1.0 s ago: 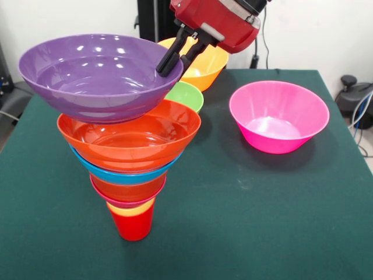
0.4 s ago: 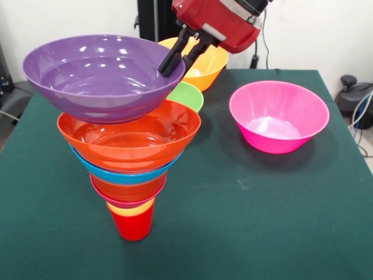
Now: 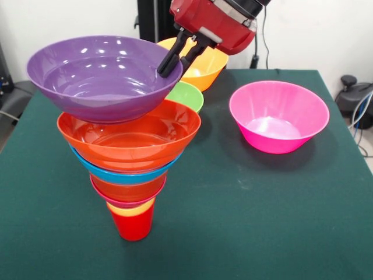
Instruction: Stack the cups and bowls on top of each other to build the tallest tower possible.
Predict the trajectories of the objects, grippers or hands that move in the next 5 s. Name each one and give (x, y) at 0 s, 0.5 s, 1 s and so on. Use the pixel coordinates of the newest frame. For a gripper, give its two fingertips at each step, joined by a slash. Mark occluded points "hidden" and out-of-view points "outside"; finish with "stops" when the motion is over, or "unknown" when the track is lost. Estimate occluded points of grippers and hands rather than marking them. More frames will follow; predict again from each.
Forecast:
purple bowl: (105, 79) (107, 80) (116, 82) (132, 83) (133, 85) (130, 86) (126, 87) (123, 87) stops
gripper: (171, 80)/(171, 80) (173, 81)/(173, 81) (181, 81)/(181, 81) (195, 82)/(195, 82) (197, 84)/(197, 84) (195, 84)/(195, 84) (191, 86)/(191, 86) (190, 87)/(190, 87) (190, 86)/(190, 86) (190, 86)/(190, 86) (194, 89)/(180, 81)

